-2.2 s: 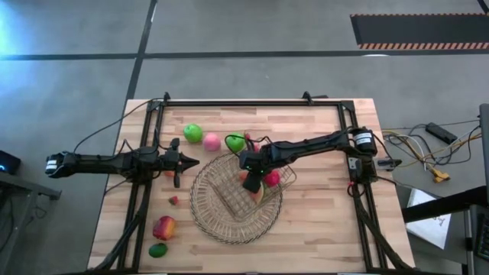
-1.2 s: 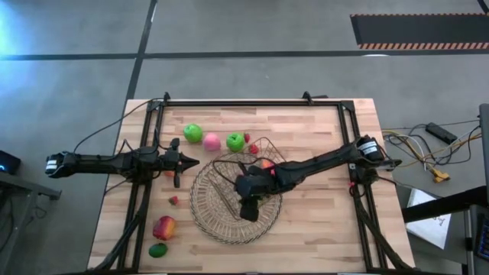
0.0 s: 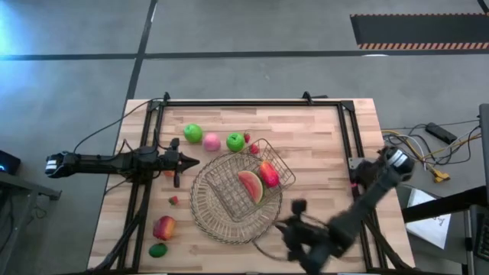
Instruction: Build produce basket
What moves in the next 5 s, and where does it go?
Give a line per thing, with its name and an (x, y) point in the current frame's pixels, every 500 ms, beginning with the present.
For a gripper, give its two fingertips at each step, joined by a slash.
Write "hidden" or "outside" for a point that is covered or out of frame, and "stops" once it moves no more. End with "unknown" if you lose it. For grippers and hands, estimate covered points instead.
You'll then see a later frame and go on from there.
green apple: (193, 133) (193, 133) (193, 133) (193, 133) (192, 133) (192, 133) (191, 133) (194, 133) (205, 134) (216, 149) (226, 163)
robot's left gripper: (199, 163)/(199, 163) (198, 145)/(198, 145) (193, 128)/(194, 130) (183, 127)/(192, 136) (184, 124)/(195, 133) (187, 127)/(198, 136) (186, 129)/(196, 137) (185, 128)/(194, 136) (203, 126)/(206, 135) (216, 144)/(213, 156) (225, 156)/(219, 169)
robot's right gripper: (275, 223)/(275, 221) (289, 212)/(290, 211) (290, 185)/(291, 183) (295, 180)/(296, 179) (290, 185)/(291, 184) (288, 191)/(289, 190) (288, 195)/(289, 194) (287, 207)/(287, 205) (279, 206)/(280, 204) (262, 191)/(266, 184) (245, 190)/(249, 180)

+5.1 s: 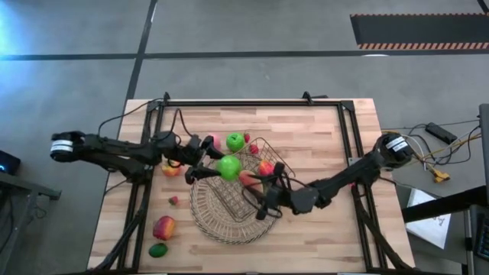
green apple: (229, 167) (231, 168) (232, 168) (232, 168) (232, 169) (232, 169) (232, 169) (232, 169) (238, 184) stops
robot's left gripper: (226, 157)/(220, 170) (230, 159)/(224, 171) (230, 158)/(223, 170) (230, 158)/(223, 171) (230, 159)/(224, 171) (230, 159)/(224, 171) (230, 159)/(224, 171) (230, 159)/(224, 171) (230, 161)/(222, 177) (231, 151)/(228, 165) (227, 143)/(229, 158)
robot's right gripper: (244, 184)/(247, 175) (240, 178)/(242, 173) (240, 175)/(240, 175) (240, 176)/(240, 176) (245, 181)/(246, 180) (242, 183)/(244, 177) (239, 176)/(240, 174) (240, 174)/(240, 174) (245, 180)/(245, 180) (251, 180)/(251, 180) (248, 182)/(248, 182)

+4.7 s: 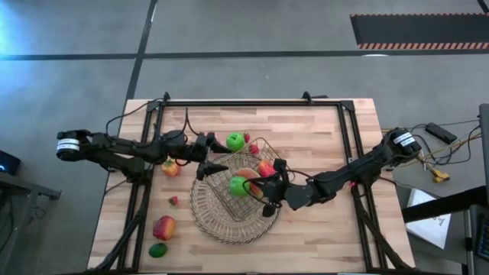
robot's left gripper: (231, 151)/(228, 166) (218, 142)/(224, 157) (206, 148)/(214, 162) (206, 152)/(215, 166) (209, 154)/(217, 168) (209, 154)/(217, 167) (204, 154)/(212, 168) (182, 152)/(192, 163) (179, 160)/(190, 170) (172, 165)/(183, 175) (175, 169)/(187, 176)
robot's right gripper: (251, 180)/(251, 180) (250, 183)/(250, 183) (249, 186)/(249, 186) (226, 183)/(226, 183) (231, 180)/(231, 180) (237, 186)/(237, 185) (241, 175)/(241, 175) (261, 179)/(261, 179) (263, 184)/(263, 184) (263, 191)/(263, 191) (263, 192)/(263, 192)

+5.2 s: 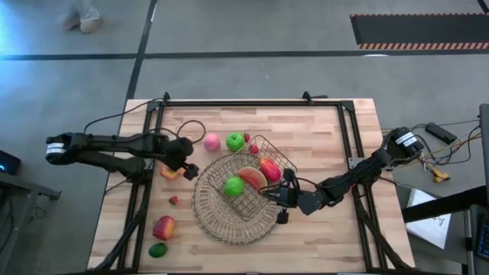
red-yellow apple: (170, 170) (163, 166) (162, 166) (161, 166) (162, 163) (171, 161) (209, 157) (241, 177) (250, 194) stops
robot's left gripper: (187, 166)/(197, 174) (170, 158)/(182, 169) (163, 156)/(173, 168) (158, 156)/(168, 168) (158, 156)/(168, 168) (168, 156)/(175, 167) (194, 151)/(201, 164) (248, 174)/(247, 189) (250, 188)/(244, 202) (253, 187)/(246, 202) (252, 177)/(246, 196)
robot's right gripper: (262, 192)/(262, 192) (262, 192)/(262, 192) (262, 193)/(262, 193) (262, 195)/(262, 195) (263, 197)/(263, 197) (266, 202)/(266, 202) (285, 201)/(285, 201) stops

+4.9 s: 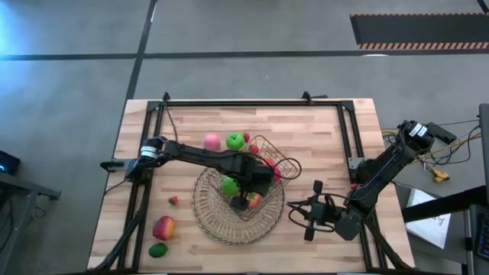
robot's left gripper: (255, 182)/(247, 200) (219, 163)/(222, 186) (175, 190)/(185, 208) (162, 195)/(175, 209) (164, 196)/(176, 207) (167, 198)/(174, 205) (172, 204)/(172, 205) (192, 202)/(192, 202) (178, 185)/(180, 191) (178, 184)/(180, 190) (182, 187)/(182, 187)

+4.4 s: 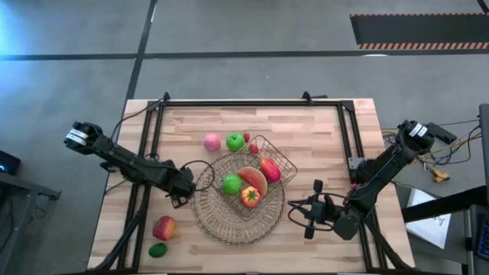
red-yellow mango: (164, 228) (164, 228) (164, 228) (164, 228) (164, 228) (164, 228) hidden hidden hidden (163, 228) (170, 216)
robot's left gripper: (178, 184)/(181, 191) (180, 186)/(180, 186) (200, 185)/(200, 185) (237, 170)/(237, 170) (255, 177)/(255, 177) (255, 175)/(255, 178) (238, 175)/(237, 183) (197, 214)/(196, 222) (166, 222)/(170, 229) (156, 234)/(165, 243) (159, 219)/(167, 228)

